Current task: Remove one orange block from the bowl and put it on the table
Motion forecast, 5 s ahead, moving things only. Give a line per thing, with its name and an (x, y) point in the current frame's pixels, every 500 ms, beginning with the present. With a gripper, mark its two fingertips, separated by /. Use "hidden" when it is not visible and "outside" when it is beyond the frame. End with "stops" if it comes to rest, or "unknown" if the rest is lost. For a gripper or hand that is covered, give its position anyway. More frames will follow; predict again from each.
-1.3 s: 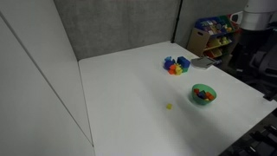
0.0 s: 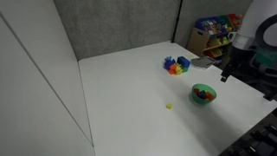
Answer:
orange block: (211, 97) (211, 97) (211, 97) (211, 97) (212, 97) (213, 98) (213, 98) (210, 95) (203, 88) (192, 99) (182, 103)
gripper: (232, 74)/(224, 82) (224, 84)/(215, 89) (216, 89)/(207, 94) (212, 92)/(204, 98) (214, 94)/(206, 99) (216, 96)/(209, 101) (215, 98)/(212, 101) (213, 95)/(210, 98) (206, 86)/(203, 90) (194, 96)/(192, 100) (183, 101)/(181, 106)

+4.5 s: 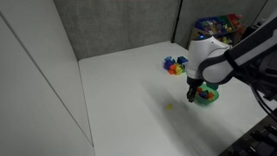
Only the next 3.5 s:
orange block: (192, 100) (181, 103) (173, 102) (171, 102) stops
gripper: (193, 97)/(191, 101) (182, 101)/(180, 106) (174, 99)/(172, 103) (173, 99)/(170, 103) (175, 94)/(168, 102) (191, 86)/(184, 95) (219, 80)/(209, 87) (247, 59)/(233, 65)

